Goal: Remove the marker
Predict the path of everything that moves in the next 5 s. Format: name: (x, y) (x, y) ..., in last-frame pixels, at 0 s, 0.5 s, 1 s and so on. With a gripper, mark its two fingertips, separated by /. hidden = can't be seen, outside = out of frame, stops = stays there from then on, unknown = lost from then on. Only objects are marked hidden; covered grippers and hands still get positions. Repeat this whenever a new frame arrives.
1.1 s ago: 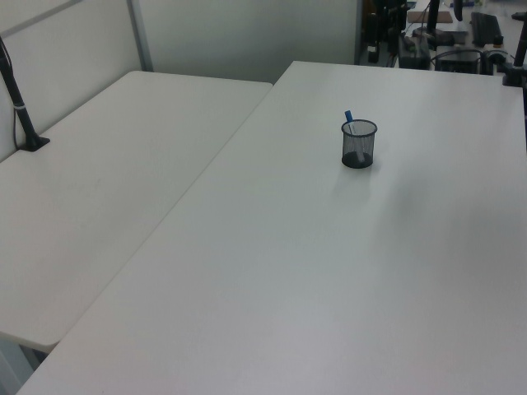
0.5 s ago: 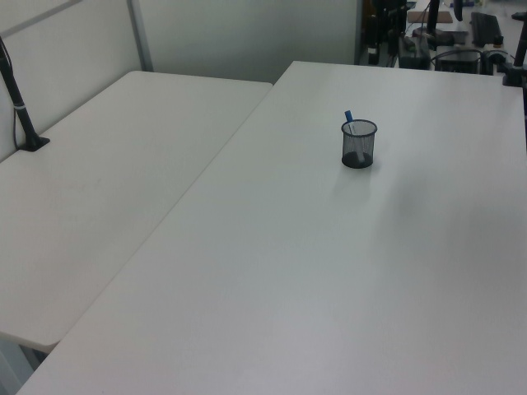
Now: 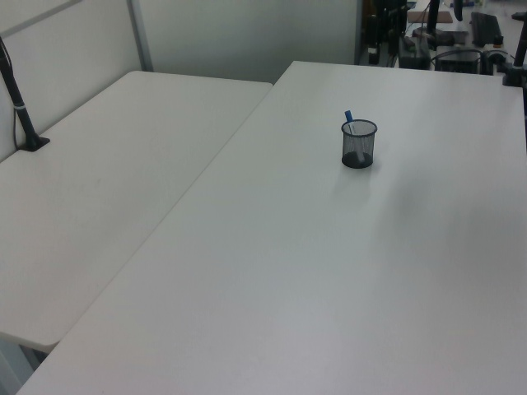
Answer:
blue and white marker: (355, 137) (355, 137) (355, 137) (355, 137) (355, 137) (355, 137) (355, 137) (355, 137) (353, 138) (354, 121) (357, 92)
gripper: (392, 55)/(374, 64) (384, 56)/(367, 65) (370, 86)/(355, 95) (369, 100)/(354, 106) (361, 106)/(345, 111) (359, 107)/(345, 111) (356, 107)/(340, 110) (353, 114)/(336, 118) (348, 122)/(340, 124) (344, 115)/(339, 116) (346, 69)/(340, 70)

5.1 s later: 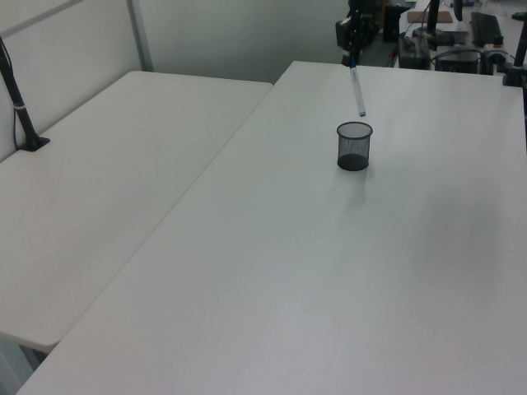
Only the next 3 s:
blue and white marker: (357, 86) (374, 150) (388, 204) (394, 211) stops
gripper: (350, 66)/(345, 67) (360, 138)/(356, 141) (367, 193)/(365, 198) (366, 198)/(360, 211) (360, 139)/(345, 157) (368, 80)/(352, 93) (371, 72)/(357, 87)

